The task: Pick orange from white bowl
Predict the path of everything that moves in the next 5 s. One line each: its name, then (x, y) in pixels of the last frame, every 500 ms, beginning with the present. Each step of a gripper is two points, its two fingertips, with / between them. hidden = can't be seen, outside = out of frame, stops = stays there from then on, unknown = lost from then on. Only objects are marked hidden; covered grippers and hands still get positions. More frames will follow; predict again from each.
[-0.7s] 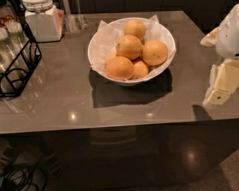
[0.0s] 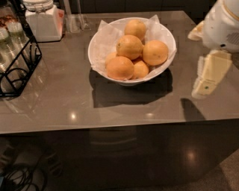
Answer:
white robot gripper with cream fingers: (198, 96)/(189, 37) (184, 82)/(176, 29) (171, 68)/(163, 20) (163, 63)/(157, 18) (156, 57)/(151, 18) (154, 54)/(150, 22) (150, 50)/(149, 31) (149, 53)/(147, 32) (150, 57)/(148, 33) (150, 62)/(150, 36) (151, 65)/(151, 39)

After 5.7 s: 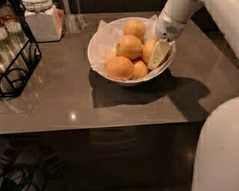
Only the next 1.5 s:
orange: (155, 53) (154, 51) (158, 46) (164, 39)
white robot gripper with cream fingers: (151, 68)/(153, 43) (150, 65)/(152, 41) (154, 60)/(156, 35) (159, 55)/(160, 26)

